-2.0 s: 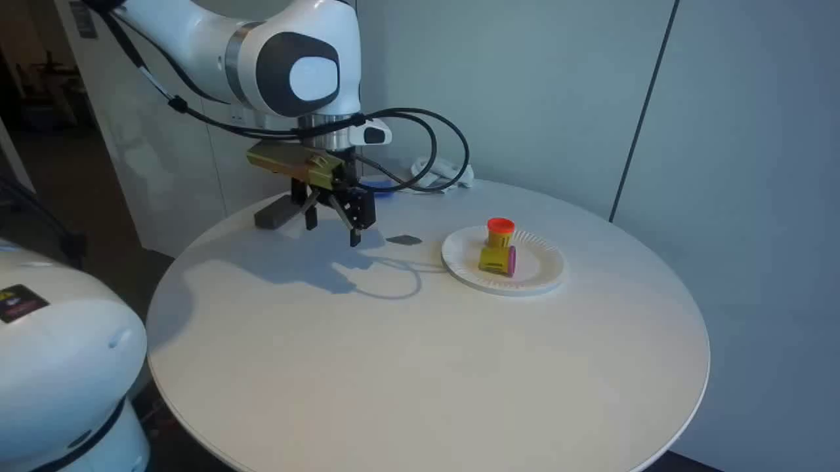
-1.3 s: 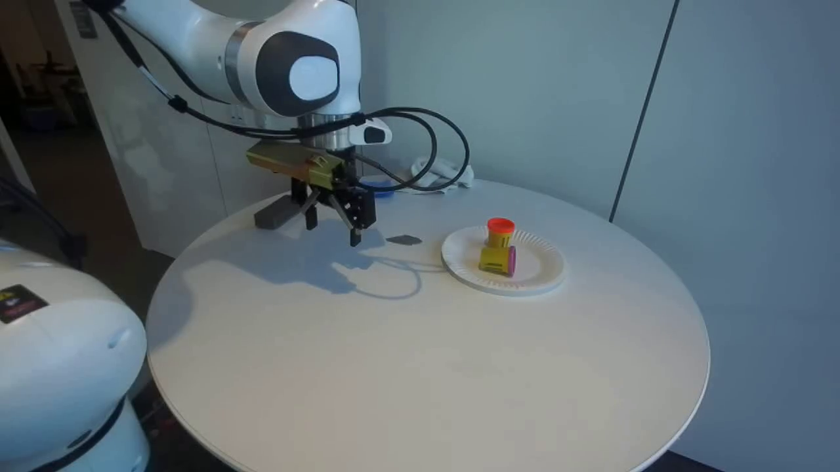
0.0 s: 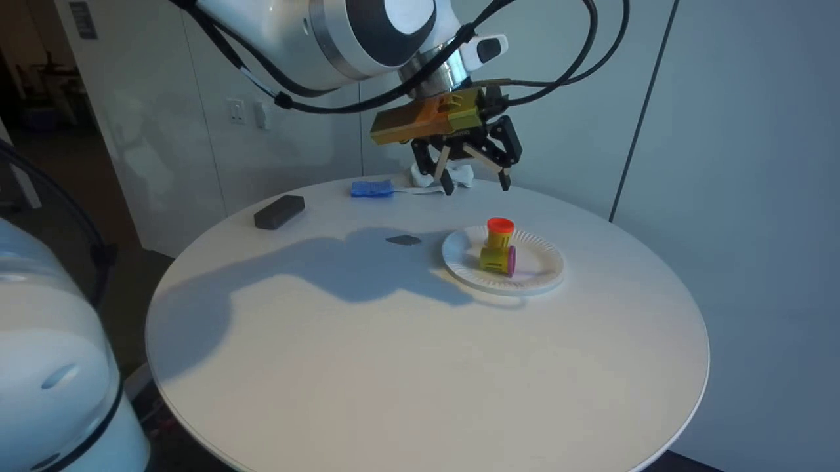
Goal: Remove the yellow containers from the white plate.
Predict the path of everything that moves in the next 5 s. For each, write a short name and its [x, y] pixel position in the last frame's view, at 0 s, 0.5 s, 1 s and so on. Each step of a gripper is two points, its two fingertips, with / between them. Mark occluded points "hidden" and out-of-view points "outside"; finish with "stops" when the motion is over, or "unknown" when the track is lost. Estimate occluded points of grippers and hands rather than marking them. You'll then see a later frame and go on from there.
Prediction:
yellow container with red lid: [500, 235] [500, 235] [500, 235] [501, 235] [504, 236] [508, 237] [499, 223] [480, 196] [434, 183] [387, 190] [360, 200]
gripper: [506, 187]/[453, 193] [510, 214]/[461, 217] [524, 220]/[475, 224] [521, 224]/[474, 227] [523, 234]/[479, 236] [516, 245]/[495, 247] [522, 243]/[500, 245] [517, 210]/[494, 214] [440, 189]/[419, 194] [396, 202]/[378, 207] [362, 205]/[347, 210]

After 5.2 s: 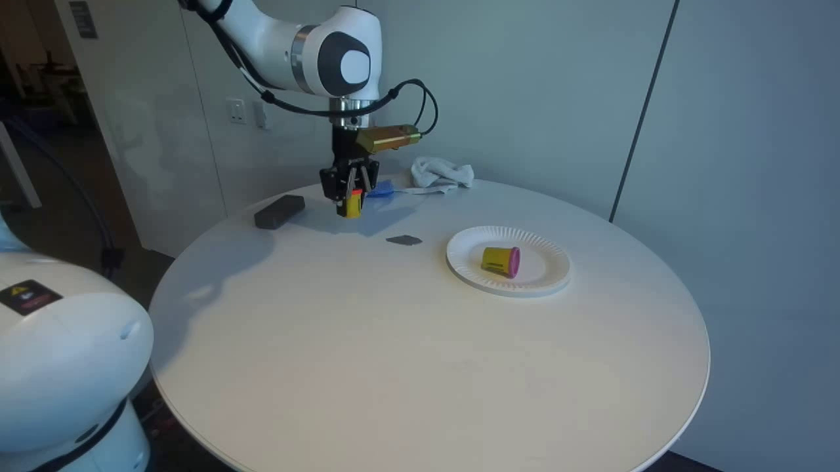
gripper: [357, 209]/[343, 215] [349, 211]/[336, 216] [360, 214]/[346, 221] [380, 196]/[354, 210] [428, 149]/[391, 168] [488, 176]/[438, 190] [488, 197]/[439, 199] [502, 210]/[457, 204] [510, 260]/[474, 246] [487, 240]/[467, 219] [482, 253]/[478, 234]

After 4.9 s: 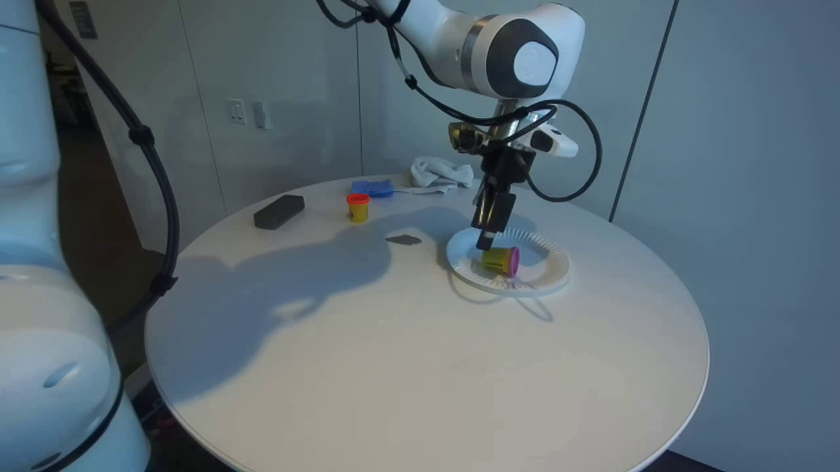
yellow container with pink lid: [501, 261] [501, 261] [500, 261] [501, 260] [503, 260] [522, 251] [524, 211] [491, 196] [483, 197] [446, 195] [439, 198]
gripper: [484, 250]/[477, 230] [485, 259]/[492, 243] [506, 262]/[515, 246] [505, 278]/[513, 263] [508, 277]/[513, 268] [534, 270]/[536, 262] [543, 214]/[542, 211] [508, 195]/[506, 195] [502, 192]/[500, 188] [457, 193]/[451, 190] [453, 199]/[444, 195]

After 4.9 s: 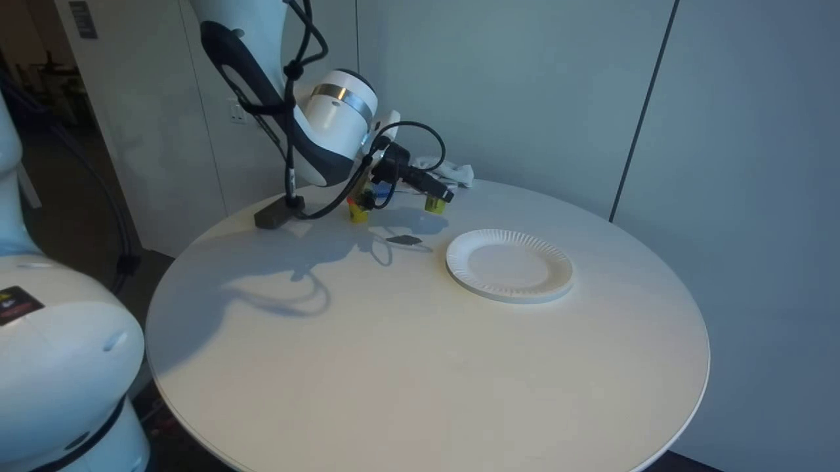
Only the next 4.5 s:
yellow container with pink lid: [437, 199] [446, 194] [446, 200] [453, 207] [463, 210] [474, 209] [480, 211] stops
gripper: [451, 198]/[443, 195] [460, 193]/[450, 189] [460, 197]/[450, 191] [467, 212]/[458, 204] [475, 214]/[466, 206] [489, 209]/[481, 201] [495, 210]/[480, 195] [507, 206]/[493, 195] [494, 182]/[472, 179] [470, 186]/[435, 180]

